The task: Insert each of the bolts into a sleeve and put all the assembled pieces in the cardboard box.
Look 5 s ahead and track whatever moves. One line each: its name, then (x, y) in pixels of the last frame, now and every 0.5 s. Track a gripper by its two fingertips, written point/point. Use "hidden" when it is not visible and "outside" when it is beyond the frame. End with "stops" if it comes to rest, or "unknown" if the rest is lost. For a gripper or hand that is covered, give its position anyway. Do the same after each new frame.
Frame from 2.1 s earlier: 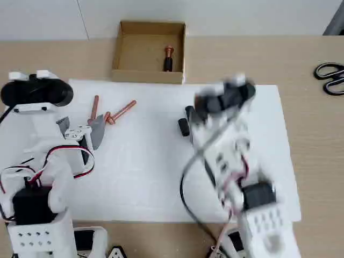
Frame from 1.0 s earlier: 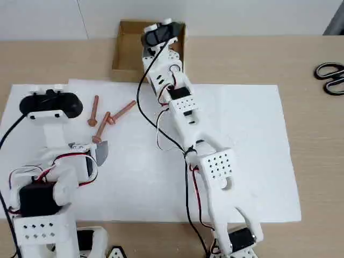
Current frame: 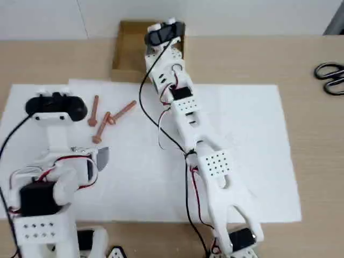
black sleeve: (191, 114) (191, 114) (191, 114) (191, 114) (191, 114) (191, 114) (191, 114) (195, 111) (207, 103) (218, 101) (221, 107)
left gripper: (75, 147)/(109, 147) (75, 147)/(109, 147) (75, 147)/(109, 147) (75, 147)/(109, 147) (75, 147)/(109, 147) (75, 148)/(109, 148) (75, 148)/(109, 148) (75, 147)/(108, 147) (73, 143)/(106, 142) (77, 130)/(107, 130) (87, 106)/(113, 105)
right gripper: (150, 56)/(166, 53) (167, 46)/(183, 43) (191, 51)/(210, 49) (197, 50)/(215, 48) (190, 83)/(208, 81) (185, 107)/(202, 104) (185, 113)/(199, 110) (189, 111)/(201, 108) (200, 102)/(213, 100) (211, 100)/(224, 98) (214, 106)/(228, 104)

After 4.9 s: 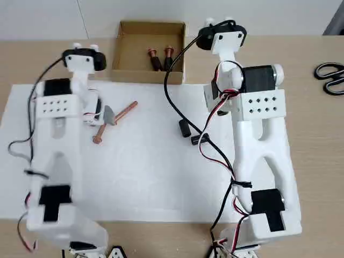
copper bolt: (123, 113) (124, 113) (126, 113) (128, 113) (130, 130) (131, 135) (131, 135) (131, 135) (131, 135) (131, 135) (131, 139)
black sleeve: (221, 107) (221, 107) (222, 107) (223, 107) (234, 107) (239, 106) stops
left gripper: (81, 108)/(107, 105) (112, 99)/(135, 104) (121, 101)/(137, 105) (131, 103)/(139, 107) (133, 124)/(135, 131) (134, 132)/(134, 141) (117, 101)/(130, 109) (114, 100)/(126, 108) (121, 117)/(122, 128) (126, 131)/(119, 144) (127, 134)/(121, 143)
right gripper: (214, 106)/(228, 104) (214, 106)/(228, 104) (215, 106)/(229, 104) (216, 106)/(230, 104) (227, 105)/(241, 104) (232, 104)/(246, 104) stops

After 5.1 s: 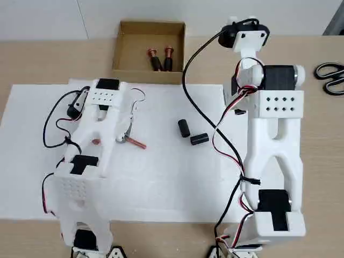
copper bolt: (131, 140) (125, 128) (131, 96) (145, 88) (163, 95) (181, 102) (188, 105) (190, 110) (188, 110) (188, 115) (189, 123)
black sleeve: (239, 106) (239, 106) (250, 122) (243, 131) (224, 136) (206, 141) (199, 143) stops
left gripper: (127, 135)/(121, 142) (128, 117)/(120, 119) (129, 97)/(137, 97) (141, 92)/(154, 91) (158, 97)/(172, 97) (176, 102)/(189, 103) (184, 104)/(197, 105) (185, 109)/(198, 111) (184, 110)/(196, 112) (184, 115)/(196, 117) (184, 124)/(196, 126)
right gripper: (232, 104)/(246, 104) (232, 104)/(246, 104) (241, 122)/(257, 121) (234, 132)/(250, 131) (215, 138)/(231, 135) (197, 145)/(212, 140) (190, 147)/(205, 141) stops

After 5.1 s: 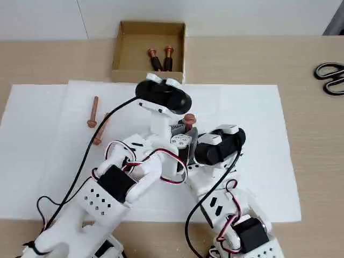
copper bolt: (189, 124) (189, 136) (198, 136) (190, 94) (177, 54) hidden hidden hidden (177, 63) stops
black sleeve: (200, 143) (196, 144) (200, 142) (192, 100) (180, 60) hidden hidden hidden (177, 56) stops
left gripper: (184, 125)/(196, 128) (175, 135)/(196, 147) (129, 124)/(168, 137) (84, 114)/(129, 122) (66, 116)/(107, 122) (62, 122)/(104, 126) (59, 127)/(101, 130) (63, 131)/(102, 138) (66, 135)/(104, 145) stops
right gripper: (191, 147)/(206, 141) (188, 148)/(203, 142) (192, 142)/(208, 138) (184, 100)/(198, 96) (171, 61)/(184, 57) (169, 60)/(181, 56) (166, 59)/(178, 55) (177, 56)/(192, 53) (188, 53)/(206, 51) (208, 55)/(231, 53) (203, 110)/(226, 105)

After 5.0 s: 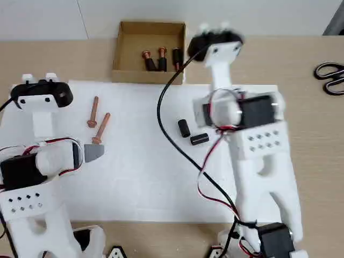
black sleeve: (184, 128) hidden hidden (184, 128) (184, 128) (189, 124) (201, 111) (208, 107) (211, 105) stops
left gripper: (66, 135)/(104, 145) (66, 135)/(104, 145) (66, 135)/(104, 145) (67, 135)/(105, 146) (68, 137)/(105, 148) (68, 134)/(105, 145) (69, 125)/(104, 137) (77, 111)/(102, 115) (85, 102)/(101, 100) (91, 102)/(103, 102) (96, 99)/(105, 100)
right gripper: (203, 110)/(226, 105) (179, 124)/(199, 118) (173, 129)/(190, 123) (173, 118)/(191, 113) (176, 127)/(192, 122) (182, 123)/(194, 119) (194, 110)/(207, 107) (201, 105)/(214, 103) (204, 104)/(217, 102) stops

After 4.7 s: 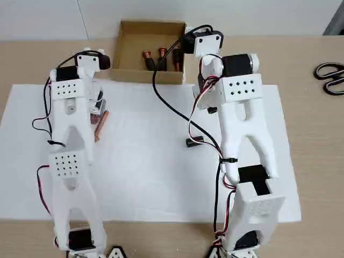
copper bolt: (97, 110) (99, 106) (109, 119) (120, 135) (127, 140) (127, 140) (127, 140) (118, 140) stops
copper bolt: (100, 126) (97, 126) hidden hidden (95, 126) (95, 126) (96, 126) (95, 119) (103, 112) (109, 119) (111, 120)
black sleeve: (195, 141) (192, 142) (191, 142) (191, 142) (191, 142) (191, 142) (191, 142) (182, 148) stops
white paper sheet: (134, 150) (131, 150) (131, 150) (131, 150) (131, 150) (131, 150) (131, 150) (121, 150) stops
left gripper: (94, 102)/(104, 102) (97, 98)/(106, 98) (108, 112)/(113, 116) (120, 132)/(120, 140) (124, 127)/(126, 143) (90, 100)/(105, 109) (92, 112)/(107, 118) (95, 109)/(104, 113) (104, 108)/(106, 115) (112, 115)/(112, 123) (110, 108)/(110, 121)

